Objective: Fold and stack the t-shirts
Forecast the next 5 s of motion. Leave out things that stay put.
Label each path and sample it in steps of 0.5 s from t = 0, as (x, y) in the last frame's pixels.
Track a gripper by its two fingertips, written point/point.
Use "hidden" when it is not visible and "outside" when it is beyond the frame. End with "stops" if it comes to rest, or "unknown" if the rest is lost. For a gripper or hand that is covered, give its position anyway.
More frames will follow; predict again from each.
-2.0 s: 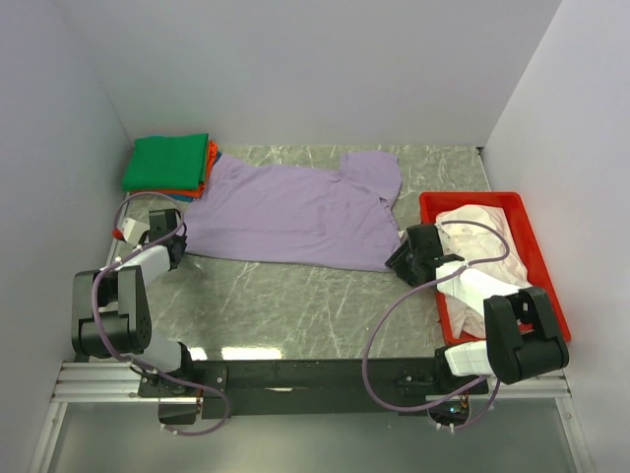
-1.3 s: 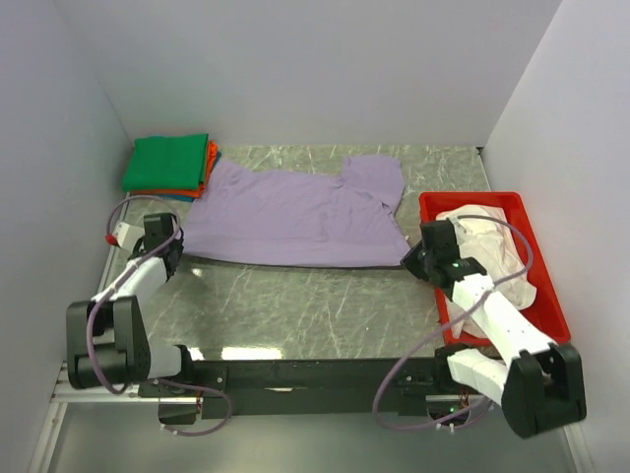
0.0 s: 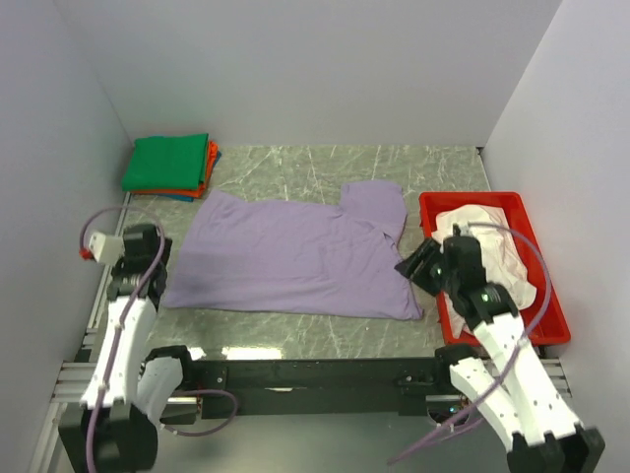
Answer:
robot's left gripper: (152, 262)/(160, 241) (193, 193)/(205, 183) (209, 189)/(220, 182) (213, 194)/(217, 192) (207, 194)/(208, 193) (206, 194)/(207, 193) (207, 193)/(208, 192) (207, 192)/(208, 191) (208, 191)/(208, 191) stops
robot's right gripper: (396, 266)/(410, 276) (378, 186)/(391, 194) (374, 179)/(386, 185) (377, 183)/(387, 188) (379, 185)/(389, 190) (382, 185)/(393, 190) (389, 178)/(401, 184) (389, 183)/(401, 190) (392, 184)/(393, 185) (398, 178)/(398, 178) (400, 158)/(400, 158)

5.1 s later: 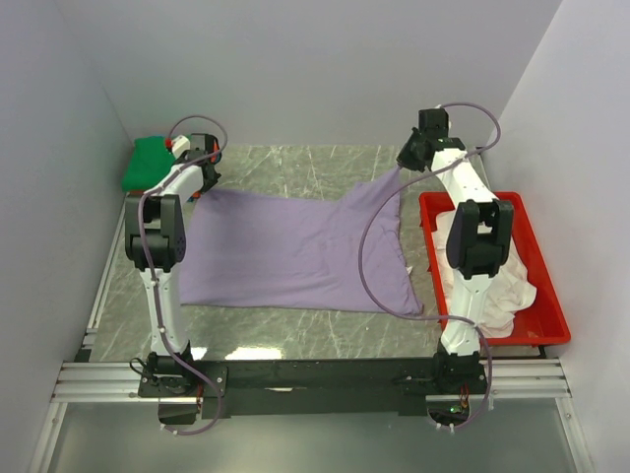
lavender t-shirt: (296, 249) (296, 251) (295, 258) (294, 265) (293, 268) stops
robot's left gripper: (206, 186)/(206, 186) (203, 185)/(203, 185) (198, 205)/(198, 205) (191, 227)/(191, 227) (181, 233)/(181, 233) (180, 246)/(180, 246) (177, 248)/(178, 247) (172, 261)/(178, 247) (192, 233)/(196, 224) (204, 233)/(208, 226) (198, 239)/(202, 232)
robot's right gripper: (400, 163)/(400, 163) (410, 169)/(410, 169) (415, 214)/(415, 214) (411, 244)/(411, 244) (414, 247)/(414, 247) (411, 263)/(411, 263) (410, 267)/(410, 267) (403, 266)/(413, 275) (397, 232)/(409, 241) (390, 216)/(403, 220) (389, 228)/(393, 230)

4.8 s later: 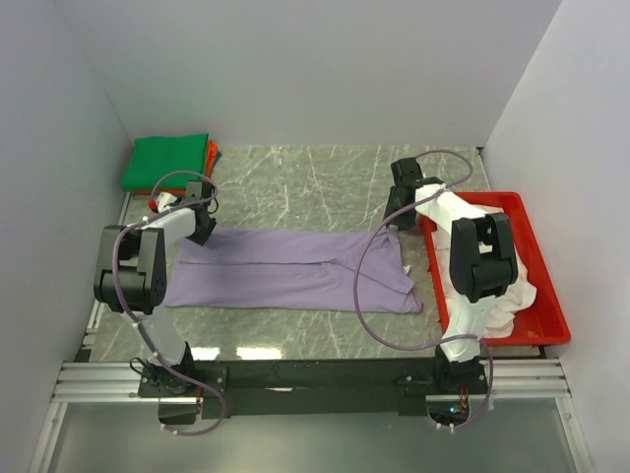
robot's left gripper: (201, 240)/(205, 232) (187, 241)/(190, 233) (178, 242)/(181, 234) stops
robot's right gripper: (388, 226)/(397, 229) (394, 235)/(394, 235) (396, 230)/(396, 230) (406, 235)/(410, 239) (393, 241)/(399, 249) (389, 237)/(391, 240) (400, 228)/(400, 228) (402, 229)/(413, 237) (409, 266)/(415, 273) (402, 289)/(408, 297) (401, 295)/(401, 295)

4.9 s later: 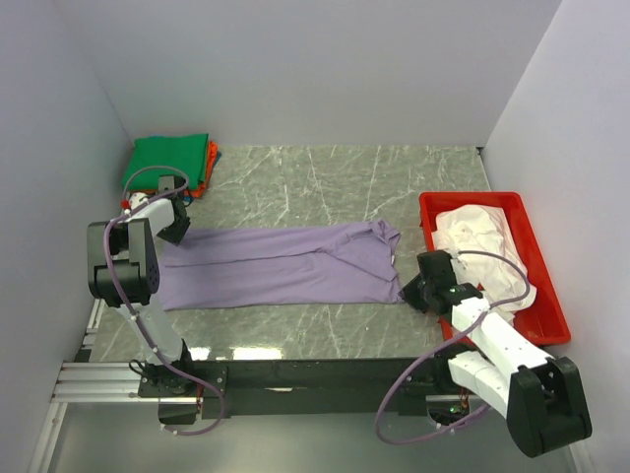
robot's right gripper: (401, 293)/(402, 295) (393, 269)/(393, 269) (360, 274)/(360, 274) (361, 275)/(361, 275) (390, 293)/(398, 297) (385, 281)/(393, 285) (394, 276)/(401, 280) (375, 205)/(383, 207) (373, 212)/(380, 212) (369, 222)/(376, 222) (382, 230)/(382, 230)

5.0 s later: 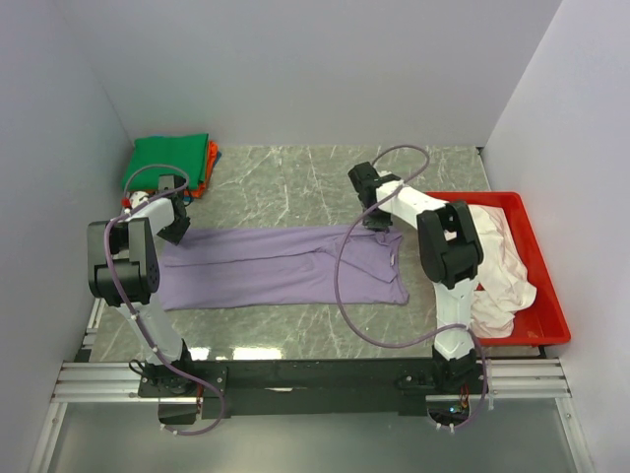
robot's right gripper: (381, 230)/(381, 230) (399, 224)/(399, 224) (404, 221)/(407, 223) (396, 222)/(401, 224) (391, 221)/(398, 225) (389, 213)/(396, 217) (391, 224)/(391, 224) (407, 214)/(407, 214) (411, 219)/(413, 220) (411, 227)/(413, 229) (370, 250)/(374, 251)

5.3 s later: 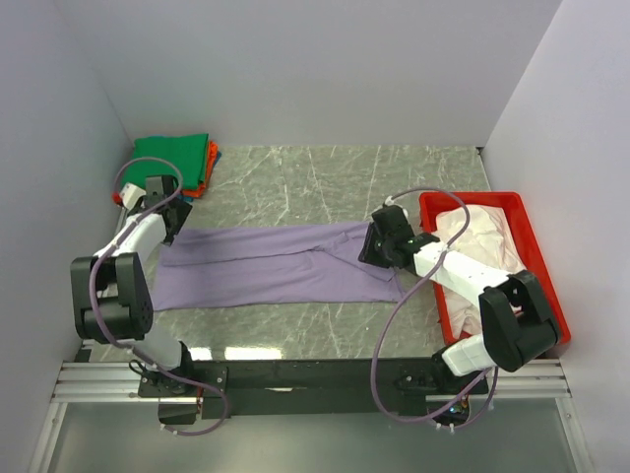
robot's left gripper: (171, 235)/(183, 214) (168, 260)/(178, 237) (166, 271)/(174, 248) (169, 270)/(174, 258) (171, 267)/(173, 261) (171, 261)/(171, 261) (167, 257)/(167, 257) (163, 253)/(163, 253) (162, 254)/(162, 254) (156, 256)/(163, 236) (257, 228)/(279, 218)
robot's right gripper: (360, 257)/(368, 259) (337, 250)/(349, 251) (327, 249)/(340, 249) (325, 250)/(340, 248) (327, 249)/(338, 248) (334, 248)/(334, 248) (336, 248)/(336, 248) (340, 253)/(340, 253) (338, 261)/(338, 261) (336, 257)/(348, 256) (390, 259)/(401, 264)

